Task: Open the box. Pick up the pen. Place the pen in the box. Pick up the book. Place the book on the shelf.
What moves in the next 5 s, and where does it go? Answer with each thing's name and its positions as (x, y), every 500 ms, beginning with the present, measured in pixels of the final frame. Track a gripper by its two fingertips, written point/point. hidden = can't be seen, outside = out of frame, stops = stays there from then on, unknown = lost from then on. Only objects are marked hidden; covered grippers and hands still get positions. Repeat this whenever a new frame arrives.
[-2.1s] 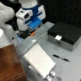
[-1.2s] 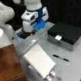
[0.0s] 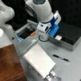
gripper: (50, 37)/(56, 29) (55, 38)/(60, 29) (56, 39)/(61, 30) (57, 41)/(61, 31) (57, 40)/(60, 31) (57, 42)/(60, 33) (58, 42)/(61, 33) (58, 41)/(61, 32) (59, 39)/(60, 35) (59, 37)/(60, 36) (60, 37)/(60, 36)

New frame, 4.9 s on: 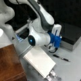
black box lid: (66, 30) (67, 29) (67, 27) (68, 23) (69, 21) (70, 19) (71, 18) (72, 17) (73, 15) (73, 15) (74, 15)
gripper: (60, 37)/(60, 36) (60, 34)/(61, 33) (61, 31)/(62, 29) (64, 23)/(65, 21) (66, 19)/(66, 17) (68, 15)/(69, 13) (69, 12)/(70, 11) (71, 9)/(72, 8) (76, 7)/(78, 2) (77, 9)/outside (78, 9)/outside

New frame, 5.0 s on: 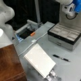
gripper: (78, 9)/outside (79, 9)/outside (79, 9)/outside (74, 12)/outside (71, 17)/(78, 7) (70, 22)/(76, 13) (65, 28)/(69, 20) (64, 32)/(64, 24) (65, 38)/(61, 30) (65, 43)/(60, 35) (65, 49)/(60, 41)

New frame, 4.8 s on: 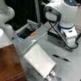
black pen: (62, 58) (62, 58) (62, 58) (62, 58) (62, 58) (62, 58) (61, 58) (61, 58) (61, 58) (61, 55) (60, 50)
gripper: (65, 46)/(60, 38) (64, 53)/(60, 45) (62, 58)/(58, 49) (61, 58)/(57, 50) (61, 61)/(57, 53) (62, 63)/(58, 55) (62, 63)/(58, 55) (61, 60)/(59, 57) (60, 59)/(60, 58) (61, 57)/(60, 55) (60, 52)/(60, 51)

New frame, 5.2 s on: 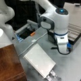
black pen: (60, 48) (60, 38) (60, 32) (61, 31) (63, 29) (65, 29) (66, 29) (66, 29) (66, 31) stops
gripper: (60, 49)/(59, 48) (59, 40)/(59, 39) (59, 34)/(59, 33) (60, 32)/(60, 31) (62, 30)/(63, 29) (64, 29)/(65, 28) (65, 29)/(66, 28) (65, 30)/(66, 29) (64, 32)/(67, 28) (63, 32)/(68, 27) (61, 31)/(66, 26)

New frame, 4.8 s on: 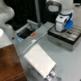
gripper: (62, 31)/(67, 26) (60, 33)/(65, 27) (57, 37)/(61, 31) (55, 40)/(57, 35) (51, 44)/(53, 39) (47, 48)/(48, 45) (43, 47)/(43, 46) (38, 47)/(38, 47) (37, 47)/(36, 48) (36, 48)/(35, 49) (36, 47)/(36, 49)

